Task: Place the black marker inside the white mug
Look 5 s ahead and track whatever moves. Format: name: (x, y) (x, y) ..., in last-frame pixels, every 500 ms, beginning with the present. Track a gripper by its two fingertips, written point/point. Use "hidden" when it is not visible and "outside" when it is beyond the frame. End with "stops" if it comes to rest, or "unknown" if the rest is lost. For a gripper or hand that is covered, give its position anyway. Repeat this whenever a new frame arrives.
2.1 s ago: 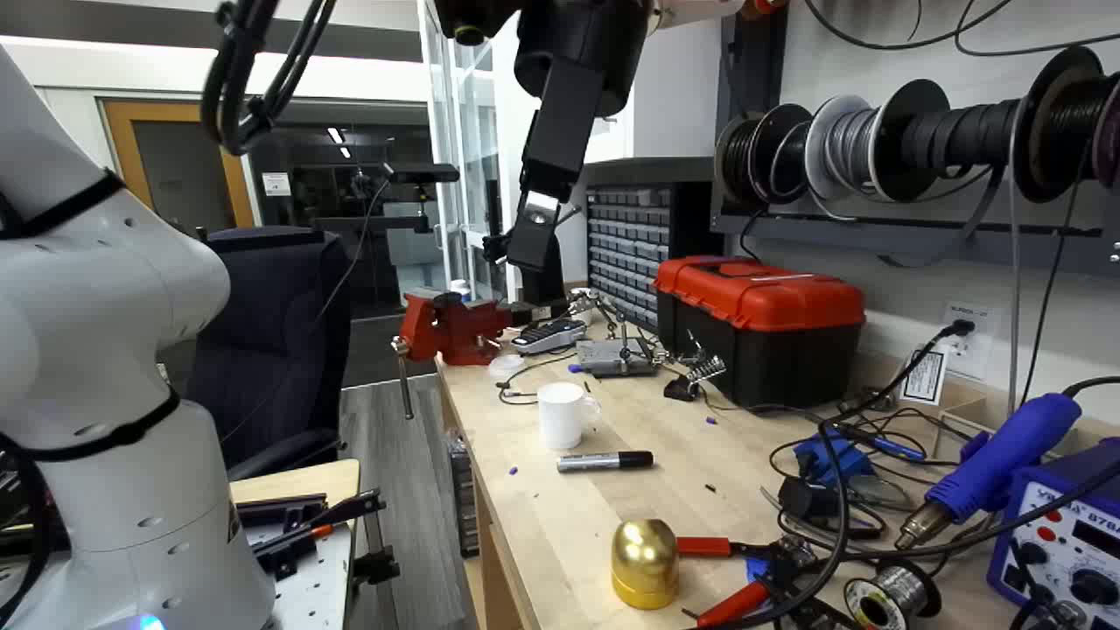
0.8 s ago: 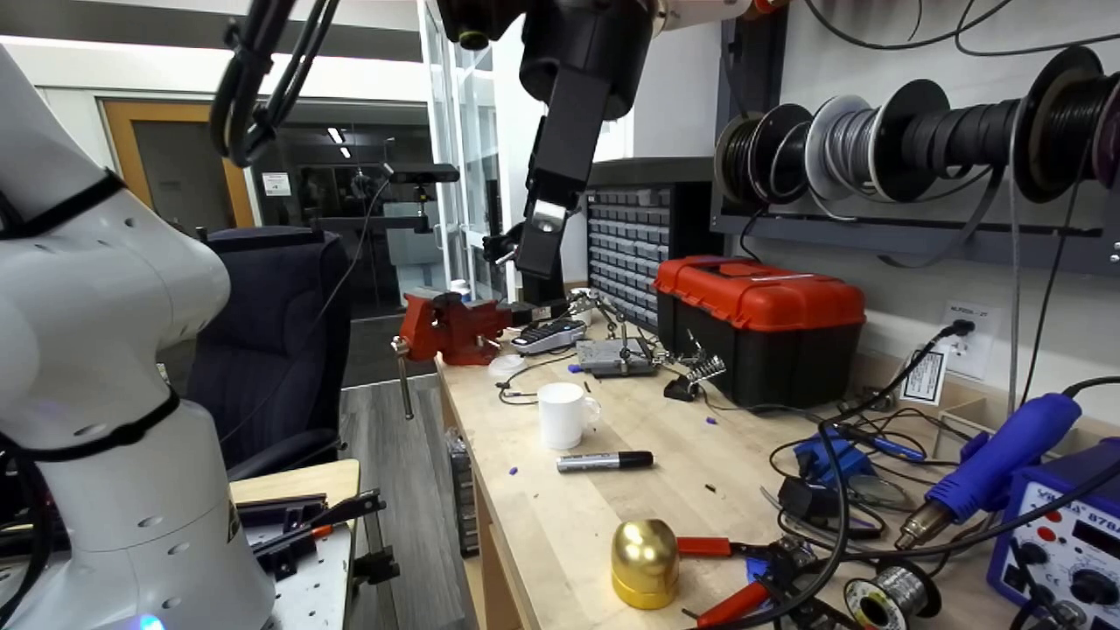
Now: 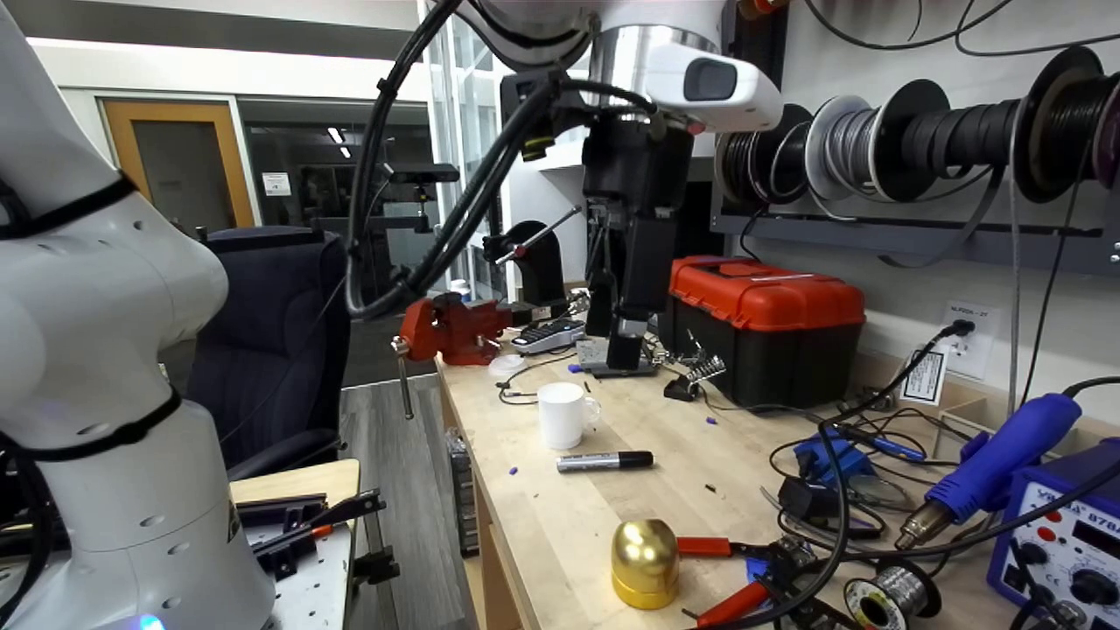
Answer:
gripper: (620, 369)/(597, 339) (628, 382)/(612, 350) (624, 385)/(620, 355) (619, 388)/(614, 360) (619, 394)/(612, 364) (616, 394)/(609, 365) (619, 409)/(612, 379) (624, 425)/(615, 393) (624, 435)/(613, 403) (630, 446)/(616, 413) (632, 464)/(618, 430)

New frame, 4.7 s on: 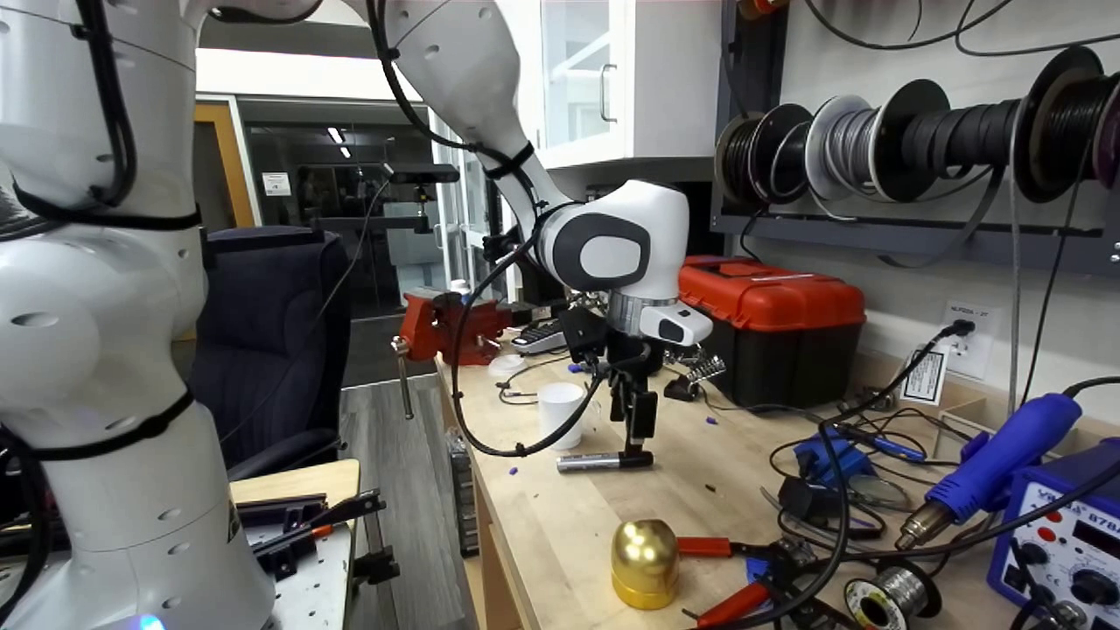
black and grey marker: (605, 460) (605, 460) (606, 459) (608, 458) (626, 428) (644, 397) (657, 368) (663, 340) (650, 322) (636, 319) (627, 323)
gripper: (632, 454)/(617, 421) (632, 468)/(619, 436) (627, 467)/(621, 451) (628, 463)/(623, 453) (654, 431)/(648, 422) (670, 398)/(663, 390) (682, 375)/(674, 368) (688, 341)/(680, 335) (675, 319)/(668, 314) (659, 319)/(653, 314) (650, 321)/(644, 316)

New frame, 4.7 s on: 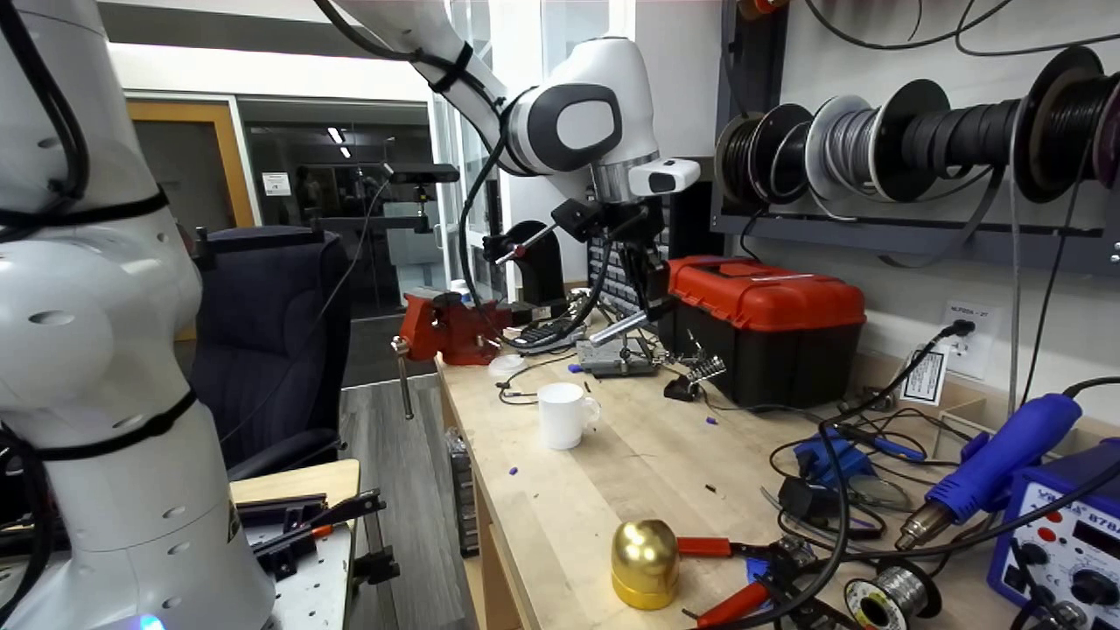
black and grey marker: (632, 320) (622, 325) (613, 330) (604, 325) (591, 322) (585, 327) (591, 333) (587, 336) stops
gripper: (656, 319)/(649, 313) (647, 324)/(641, 318) (636, 329)/(631, 322) (626, 322)/(621, 315) (607, 313)/(602, 307) (604, 323)/(598, 317) (611, 326)/(603, 319) (607, 328)/(600, 320) (602, 328)/(595, 320) (601, 335)/(594, 327) (601, 338)/(592, 330)

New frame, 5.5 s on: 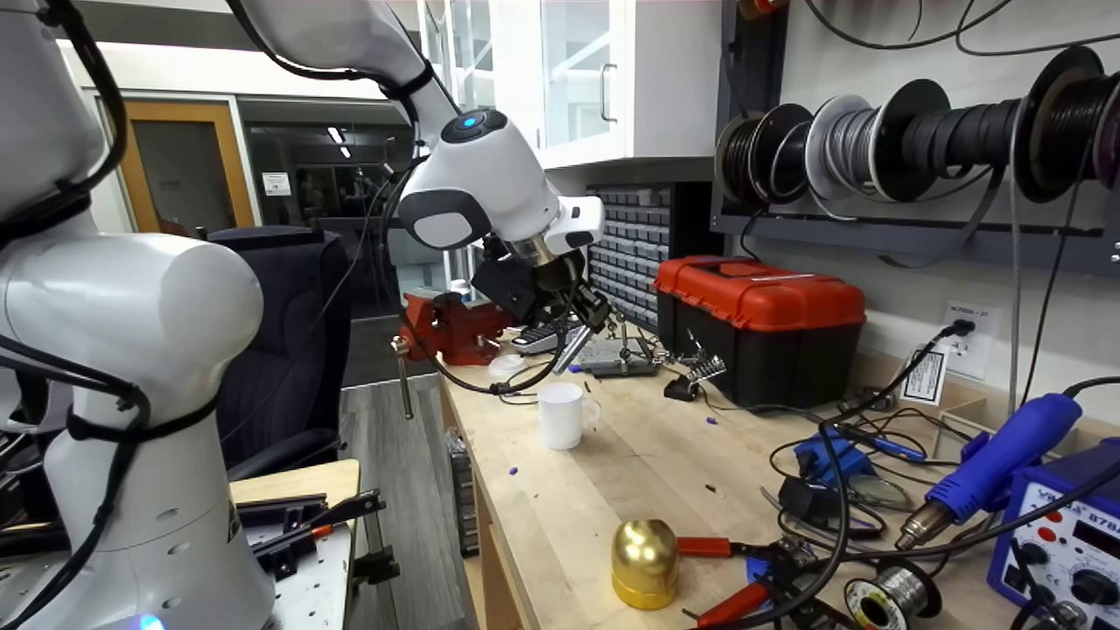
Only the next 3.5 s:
black and grey marker: (583, 338) (588, 336) (596, 340) (606, 342) (605, 347) (595, 356) (583, 364) (573, 386)
gripper: (598, 329)/(589, 323) (604, 325)/(595, 319) (606, 333)/(596, 327) (623, 330)/(612, 324) (619, 335)/(609, 328) (613, 344)/(602, 337) (606, 356)/(587, 340) (607, 357)/(584, 338)

